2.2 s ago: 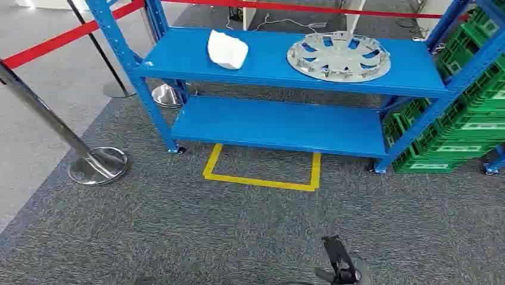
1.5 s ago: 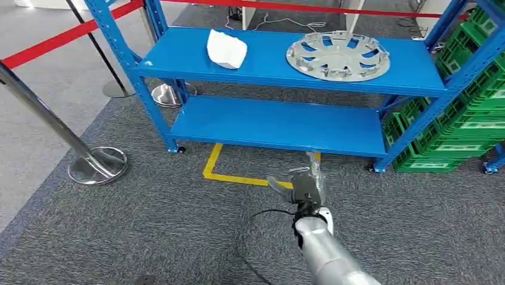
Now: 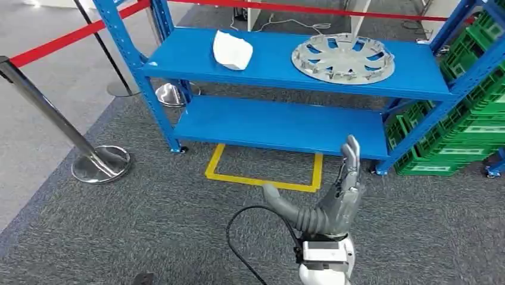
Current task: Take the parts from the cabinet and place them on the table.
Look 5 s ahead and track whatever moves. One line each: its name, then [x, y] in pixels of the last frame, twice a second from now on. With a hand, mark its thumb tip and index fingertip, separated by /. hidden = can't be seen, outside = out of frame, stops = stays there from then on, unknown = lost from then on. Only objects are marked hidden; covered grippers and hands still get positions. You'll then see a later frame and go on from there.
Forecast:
grey plastic hubcap: [343, 60] [344, 60] [345, 59] [348, 59] [356, 61] [360, 62] [360, 62] [365, 64] [365, 65] [368, 67] [372, 79]
right robot hand: [267, 187]/[345, 146] [275, 194]/[341, 148] [284, 200]/[336, 149] [293, 206]/[333, 151] [305, 213]/[330, 155] [304, 216]/[325, 157] [294, 217]/[320, 159] [291, 219]/[319, 161] [290, 219]/[318, 161] [294, 220]/[322, 161] [289, 221]/[317, 161]

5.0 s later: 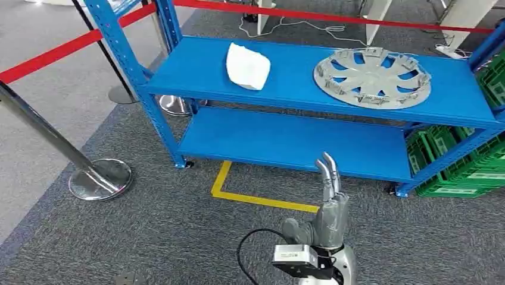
grey plastic hubcap: [372, 79] [372, 87] [379, 100] [391, 114] [387, 116] [394, 120] [393, 128] [404, 136] [397, 133] [402, 135] [407, 137]
right robot hand: [289, 221]/[317, 161] [289, 223]/[318, 161] [291, 223]/[319, 161] [294, 223]/[323, 161] [295, 222]/[323, 161] [296, 221]/[325, 161] [295, 222]/[323, 162] [292, 223]/[322, 162] [282, 216]/[312, 157] [305, 187]/[328, 138] [328, 157]/[344, 119]

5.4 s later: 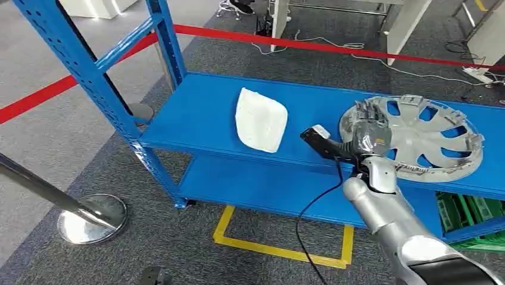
grey plastic hubcap: [411, 139] [399, 135] [409, 143] [413, 143] [422, 146] [408, 147] [398, 152] [389, 149] [399, 154] [388, 151] [395, 154]
right robot hand: [347, 134]/[357, 104] [384, 138]/[400, 113] [426, 153]/[442, 138] [429, 150]/[448, 129] [412, 150]/[433, 126] [387, 153]/[407, 127] [377, 155]/[395, 133] [379, 153]/[399, 129] [383, 153]/[405, 125] [380, 140]/[423, 97] [335, 121]/[394, 82]

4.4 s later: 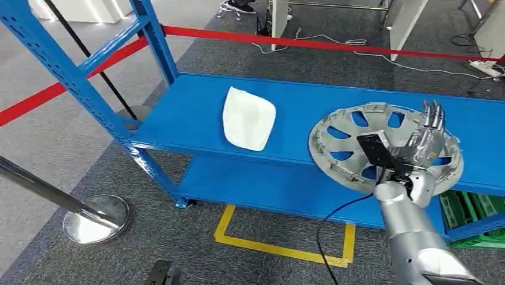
grey plastic hubcap: [386, 150] [397, 154] [385, 151] [394, 154] [386, 151] [388, 151] [404, 142] [413, 137] [414, 131] [423, 136] [426, 137]
right robot hand: [388, 146]/[426, 102] [347, 117]/[413, 77] [289, 140]/[318, 100] [282, 153]/[296, 114] [295, 157]/[305, 120] [317, 157]/[326, 124] [351, 151]/[360, 124] [370, 155]/[376, 132] [376, 156]/[382, 137] stops

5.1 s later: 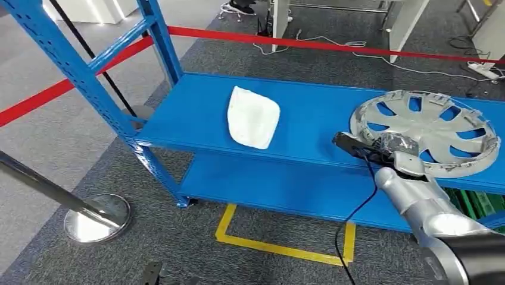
grey plastic hubcap: [425, 135] [427, 137] [416, 120] [439, 111] [446, 103] [430, 103] [418, 105] [411, 104] [405, 106] [401, 108] [399, 108]
right robot hand: [374, 154]/[380, 136] [376, 156]/[382, 138] [371, 147]/[380, 128] [385, 154]/[402, 149] [382, 167]/[406, 169] [355, 189]/[386, 189] [340, 201]/[373, 201] [336, 200]/[368, 200] [333, 199]/[365, 198] stops

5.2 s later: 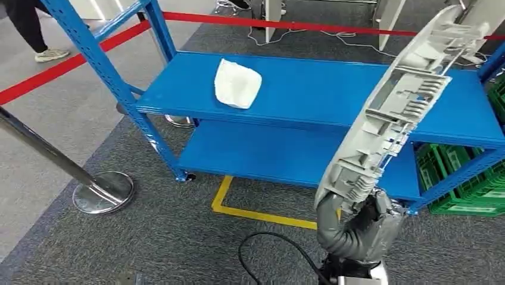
grey plastic hubcap: [398, 109] [400, 109] [400, 106] [405, 105] [412, 105] [422, 106] [432, 106] [440, 111] [437, 109] [439, 108] [443, 107]
right robot hand: [331, 198]/[363, 196] [333, 198]/[365, 197] [331, 196]/[363, 194] [333, 198]/[365, 196] [337, 199]/[369, 198] [341, 201]/[375, 200] [346, 202]/[381, 202] [350, 205]/[387, 206] [348, 205]/[385, 205] [350, 204]/[386, 204] [353, 204]/[389, 203]

